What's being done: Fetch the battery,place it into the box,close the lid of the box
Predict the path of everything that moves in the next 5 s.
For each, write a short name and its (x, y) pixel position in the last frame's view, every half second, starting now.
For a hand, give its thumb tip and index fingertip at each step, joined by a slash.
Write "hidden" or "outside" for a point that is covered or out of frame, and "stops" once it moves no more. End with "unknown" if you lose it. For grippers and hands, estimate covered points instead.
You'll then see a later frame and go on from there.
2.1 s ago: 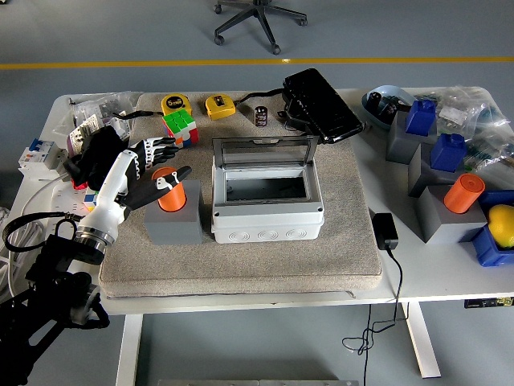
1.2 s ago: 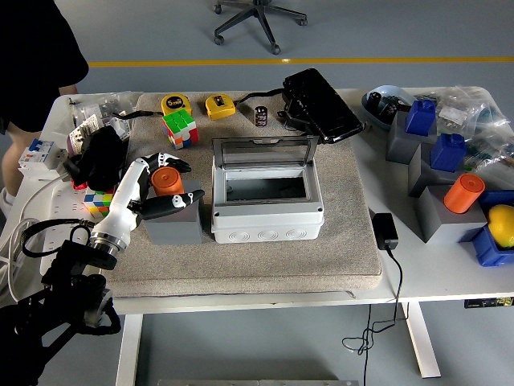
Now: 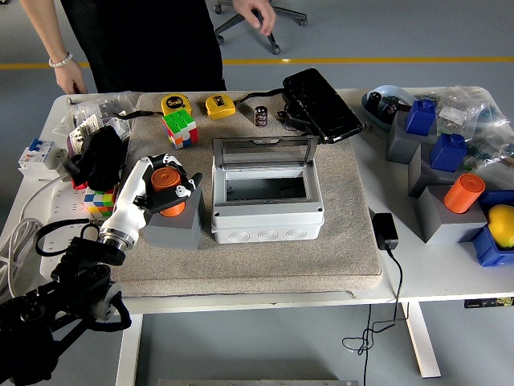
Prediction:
orange cylindrical battery: (169, 191) (186, 162) (245, 170) (274, 182) (278, 186) (279, 185) hidden (266, 187) (261, 187) stops
white and black robot hand: (201, 175)/(186, 174) (223, 153)/(209, 148) (279, 178)/(271, 157) (304, 200)/(301, 167) (310, 208)/(307, 167) (310, 206)/(312, 162) (306, 201)/(313, 148) (290, 191)/(288, 137) (258, 187)/(243, 145) (258, 204)/(245, 165) (271, 212)/(259, 172)
human hand with bead bracelet on the left: (85, 92)/(79, 98) (137, 60)/(133, 65) (129, 61)/(125, 66) (123, 65)/(119, 70) (123, 68)/(119, 73) (122, 68)/(119, 75) (124, 67)/(122, 74) (127, 67)/(125, 74) stops
human hand with smartwatch on the right: (257, 26)/(263, 33) (251, 105)/(256, 120) (238, 131)/(247, 149) (235, 135)/(244, 154) stops

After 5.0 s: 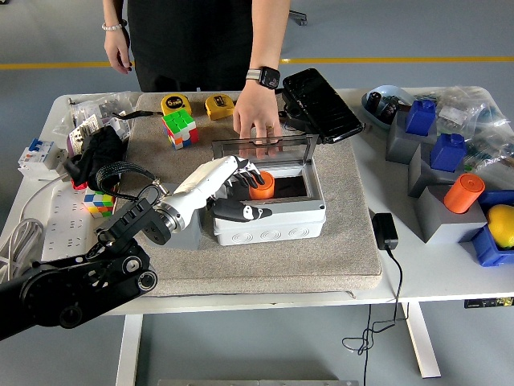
orange cylindrical battery: (261, 187) (269, 187) (279, 189) (285, 193) stops
tinted transparent box lid: (264, 150) (264, 150) (264, 150) (264, 150) (264, 150) (266, 157) (267, 171) (267, 183) stops
white and black robot hand: (271, 212)/(259, 172) (286, 213)/(274, 173) (299, 203)/(287, 162) (292, 183)/(278, 140) (264, 166)/(249, 124) (282, 183)/(267, 140) (282, 196)/(267, 153) (256, 154)/(240, 119) (178, 81)/(164, 61) (88, 61)/(80, 55) (85, 58)/(76, 51)
human hand with bead bracelet on the left: (128, 66)/(126, 73) (128, 66)/(126, 73) (128, 65)/(126, 72) (128, 64)/(126, 72) (130, 64)/(128, 72) (128, 66)/(125, 73) (126, 54)/(125, 61) (122, 41)/(121, 47) outside outside outside
human hand with smartwatch on the right: (237, 132)/(245, 156) (237, 131)/(245, 156) (237, 131)/(245, 156) (236, 131)/(244, 156) (234, 131)/(243, 157) (235, 129)/(244, 154) (233, 128)/(243, 148) (139, 91)/(149, 106) (6, 42)/(10, 47) outside outside

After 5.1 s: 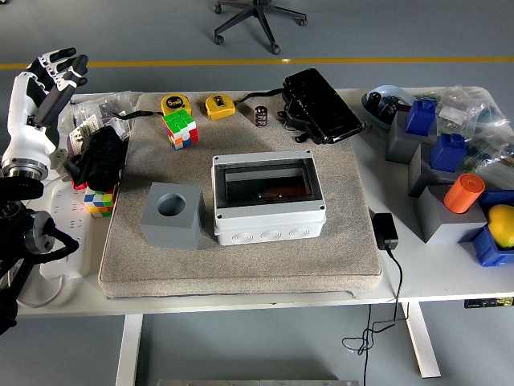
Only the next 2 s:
white and black robot hand: (84, 57)/(76, 51) (83, 50)/(74, 43) (73, 48)/(64, 42) (68, 52)/(59, 45) (74, 58)/(65, 51)

